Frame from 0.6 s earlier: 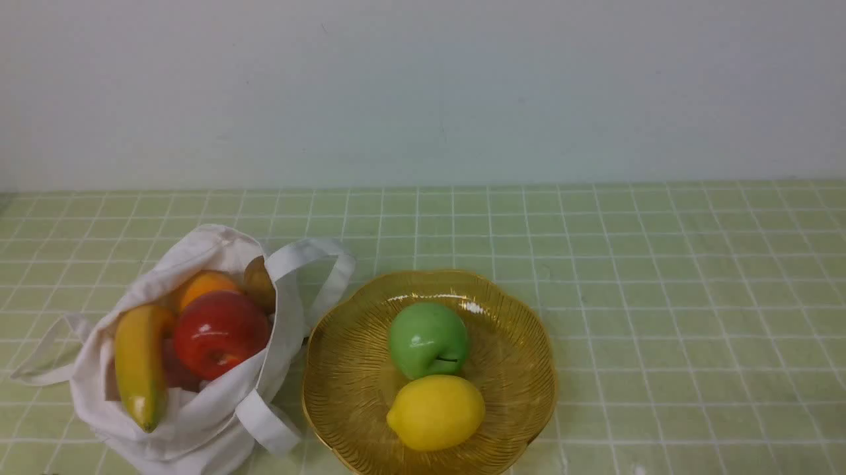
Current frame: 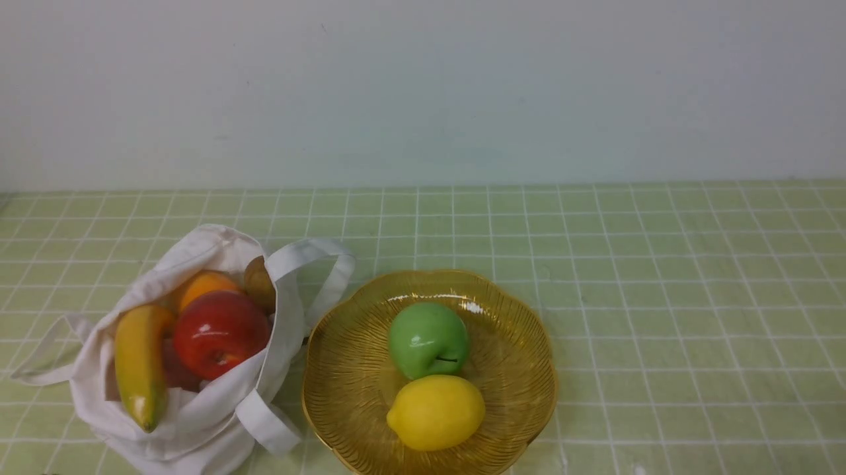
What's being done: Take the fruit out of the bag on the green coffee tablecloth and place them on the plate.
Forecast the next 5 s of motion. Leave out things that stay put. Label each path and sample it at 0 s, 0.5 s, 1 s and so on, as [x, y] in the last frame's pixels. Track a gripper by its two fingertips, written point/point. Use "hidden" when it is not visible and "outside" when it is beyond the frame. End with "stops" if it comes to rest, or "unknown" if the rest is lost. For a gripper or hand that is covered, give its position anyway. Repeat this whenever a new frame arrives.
yellow banana: [140, 360] [140, 360] [140, 360] [140, 360] [140, 360] [140, 360] [140, 360] [137, 355] [108, 313] [202, 258] [364, 270]
robot's left gripper: outside outside outside outside [85, 421]/[85, 421] [172, 465]/[172, 465] [108, 364]/[141, 358] [110, 372]/[168, 364] [83, 310]/[125, 307] [106, 251]/[148, 245] [358, 296]/[390, 294]

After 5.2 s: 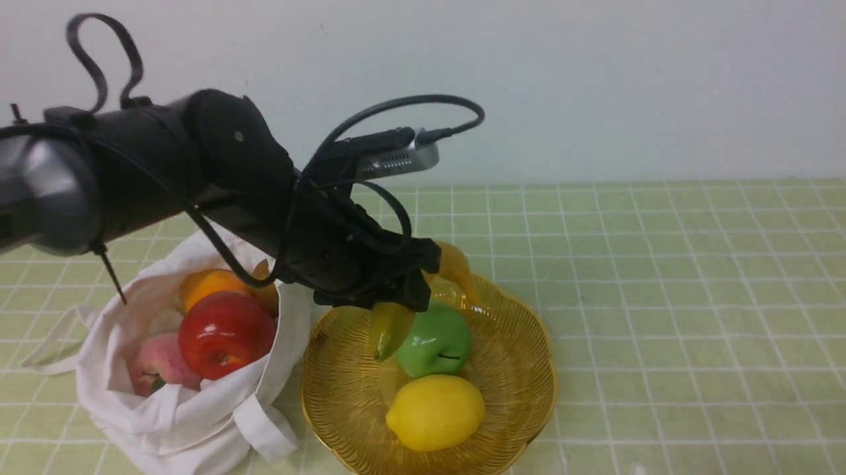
yellow banana: [412, 286] [406, 314] [399, 342] [396, 358] stops
green apple: [431, 340] [450, 339] [468, 338] [469, 336] [459, 332] stops
robot's left gripper: [391, 299]/[423, 298] [378, 293]/[439, 304] [381, 148]/[405, 155] [168, 147]/[168, 147] [84, 410]/[84, 410] [120, 433]/[120, 433] [119, 431]/[119, 431] [62, 456]/[62, 456] outside stops

